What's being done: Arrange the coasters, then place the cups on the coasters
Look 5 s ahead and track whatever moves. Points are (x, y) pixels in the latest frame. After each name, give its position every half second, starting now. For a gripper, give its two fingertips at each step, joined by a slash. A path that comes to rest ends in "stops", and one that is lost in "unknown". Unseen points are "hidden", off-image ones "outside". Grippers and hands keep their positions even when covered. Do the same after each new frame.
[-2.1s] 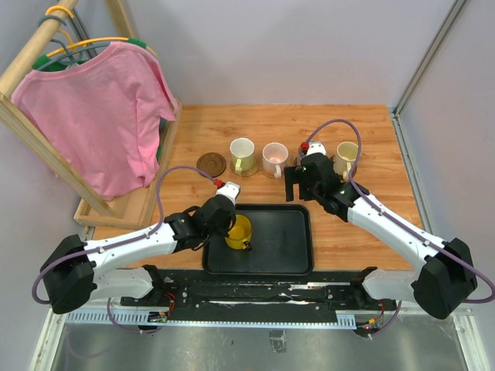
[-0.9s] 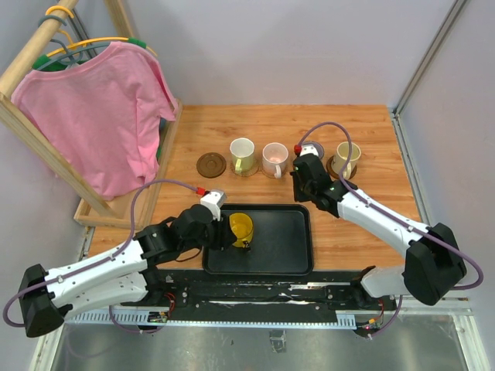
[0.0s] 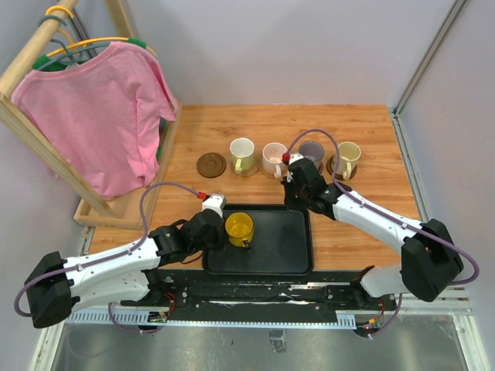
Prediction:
yellow glass mug: (240, 230) (245, 224) (248, 225) (249, 226) (249, 226) (249, 225) (248, 224) (246, 223) (246, 221) (226, 198) (200, 164)
robot's left gripper: (225, 236)/(228, 237) (228, 227)/(231, 227) (223, 209)/(238, 212) (226, 222)/(247, 231) (228, 237)/(250, 245) (227, 235)/(246, 240) (226, 231)/(242, 236) (232, 234)/(241, 238) (237, 234)/(240, 236) (226, 205)/(230, 206) (196, 180)/(200, 180)
robot's right gripper: (285, 202)/(285, 202) (270, 219)/(271, 218) (266, 219)/(266, 219) (268, 218)/(268, 218) (276, 199)/(277, 198) (280, 196)/(280, 195) (280, 195)/(280, 195) (279, 195)/(280, 195) (281, 195)/(282, 194) (298, 179)/(298, 179) (292, 175)/(292, 175)

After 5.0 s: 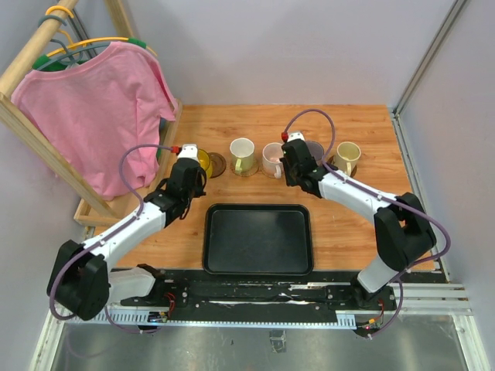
yellow glass mug: (200, 165) (200, 157) (200, 154) (200, 155) (202, 154) (208, 151) (209, 154) (209, 156) stops
robot's left gripper: (196, 181)/(200, 181) (198, 169)/(201, 169) (197, 170)/(201, 170) (199, 170)/(202, 170) (200, 169)/(203, 168) (206, 164)/(210, 164) (207, 170)/(210, 169) (207, 172)/(210, 172) (202, 172)/(216, 171) (194, 170)/(215, 167) (190, 179)/(212, 176)
robot's right gripper: (291, 176)/(292, 176) (289, 172)/(289, 172) (282, 170)/(283, 170) (280, 172)/(281, 172) (284, 174)/(285, 174) (300, 181)/(300, 181) (307, 178)/(307, 178) (307, 185)/(308, 185) (306, 186)/(307, 186) (307, 192)/(307, 192) (307, 194)/(308, 194)

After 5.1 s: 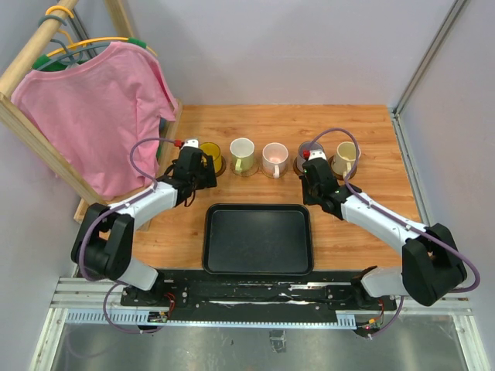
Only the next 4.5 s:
robot's left gripper: (191, 180)/(213, 178) (190, 181)/(212, 178) (188, 177)/(209, 174) (188, 177)/(209, 173) (187, 168)/(210, 163) (169, 179)/(195, 172) (160, 189)/(185, 179) (156, 202)/(180, 189) (151, 209)/(172, 191) unknown
robot's right gripper: (307, 194)/(308, 194) (307, 194)/(307, 194) (306, 195)/(307, 195) (306, 196)/(306, 196) (311, 193)/(312, 193) (323, 188)/(350, 189) (340, 193)/(371, 199) (351, 198)/(382, 207) (353, 199)/(384, 209) unknown

